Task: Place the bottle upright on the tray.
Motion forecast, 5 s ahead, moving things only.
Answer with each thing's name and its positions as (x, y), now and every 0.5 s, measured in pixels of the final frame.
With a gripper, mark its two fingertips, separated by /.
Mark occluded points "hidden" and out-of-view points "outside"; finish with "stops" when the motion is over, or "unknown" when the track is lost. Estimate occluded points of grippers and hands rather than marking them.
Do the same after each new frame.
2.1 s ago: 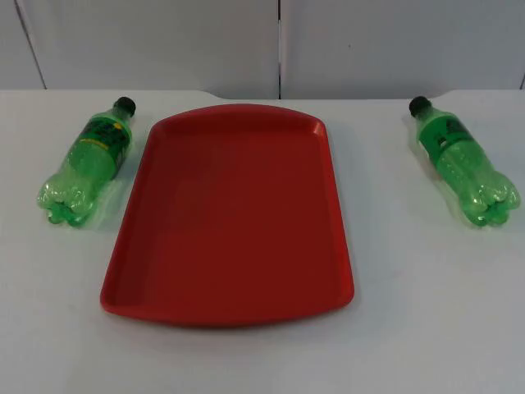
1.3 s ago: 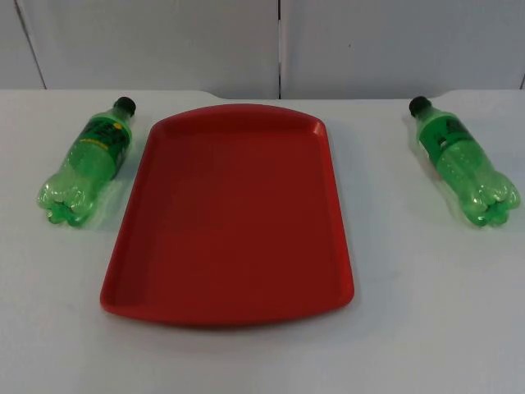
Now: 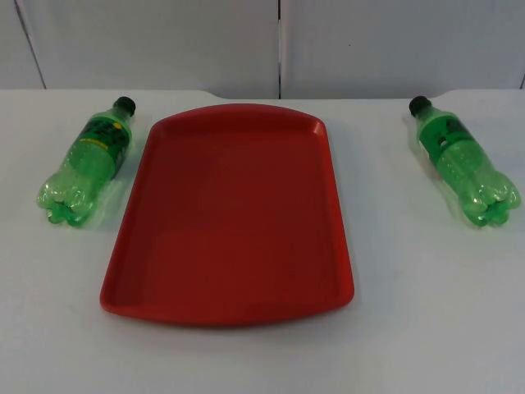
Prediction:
robot's left gripper: outside outside (43, 12)/(108, 13) (51, 66)/(113, 70) (69, 101)/(128, 104) (77, 125)/(132, 129) (78, 123)/(134, 127) (83, 144)/(137, 148) (81, 137)/(135, 143) (82, 138)/(135, 144) (84, 147)/(137, 154)

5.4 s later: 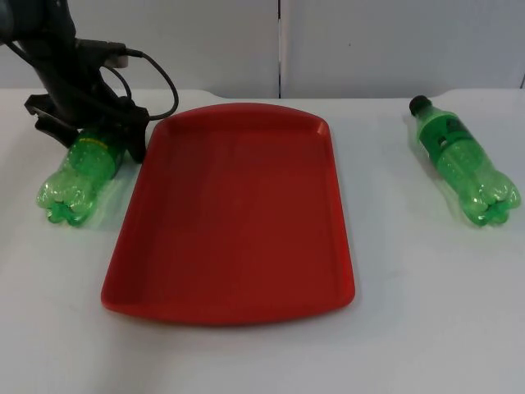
green plastic bottle: (89, 163) (84, 162) (79, 56) hidden hidden hidden hidden (221, 10) (232, 43) (237, 78) (239, 95)
robot's left gripper: (87, 147)/(134, 153) (97, 148)/(127, 151) (98, 29)/(131, 27) outside outside outside outside outside outside (228, 37)/(266, 43) (229, 64)/(266, 70)

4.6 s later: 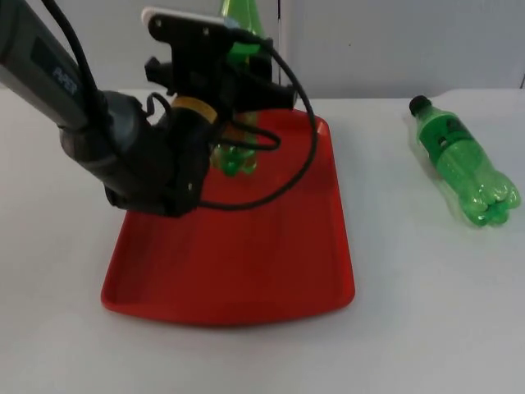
green plastic bottle: (238, 85) (239, 98) (239, 99) (234, 101) (232, 101) (231, 102) stops
robot's left gripper: (229, 49)/(266, 55) (230, 64)/(266, 70) (228, 62)/(286, 73) (224, 81)/(282, 92) (219, 113)/(276, 126) (204, 129)/(264, 146) (165, 178)/(228, 197) (123, 169)/(195, 188) (94, 80)/(178, 92) (81, 92)/(165, 116) (24, 37)/(116, 66)

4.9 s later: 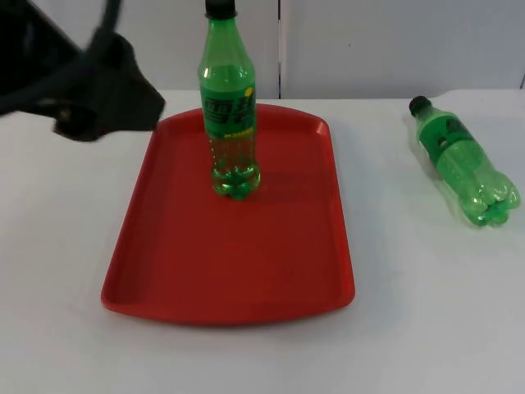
robot's left gripper: (44, 61)/(133, 90) outside outside outside stops
robot's right gripper: outside outside outside outside outside outside outside outside outside outside (465, 59)/outside

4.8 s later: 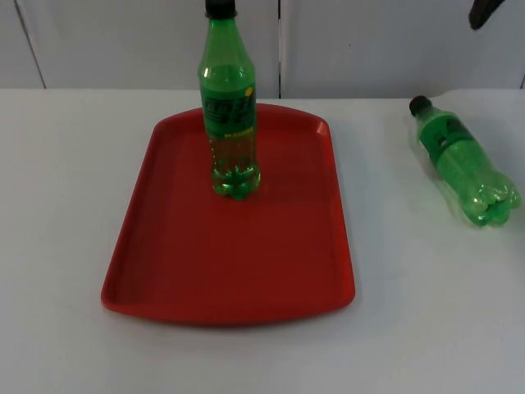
green plastic bottle: (464, 163) (464, 163) (464, 163) (464, 163) (464, 163) (464, 163) (471, 159) (484, 102) (493, 45) (481, 17) (443, 7)
robot's right gripper: (483, 28)/outside (432, 95)/(496, 98) (417, 121)/(476, 122) (415, 132)/(473, 133) (416, 151)/(468, 151) (414, 144)/(463, 145) (423, 143)/(458, 144) (450, 40)/(488, 40) (466, 5)/(505, 4) outside outside

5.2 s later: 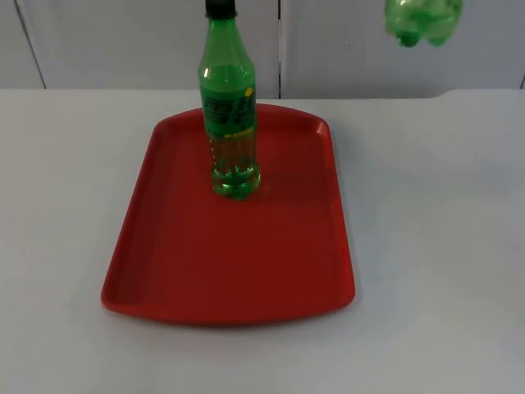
green plastic bottle: (424, 7) (351, 31) (311, 39) (255, 96) (231, 144) (212, 169) (208, 168) (209, 162) stops
robot's right gripper: outside outside outside (219, 66)/(265, 48) (197, 137)/(239, 118) (179, 159)/(221, 139) (179, 160)/(222, 141) (169, 182)/(236, 150) (171, 187)/(237, 154) stops

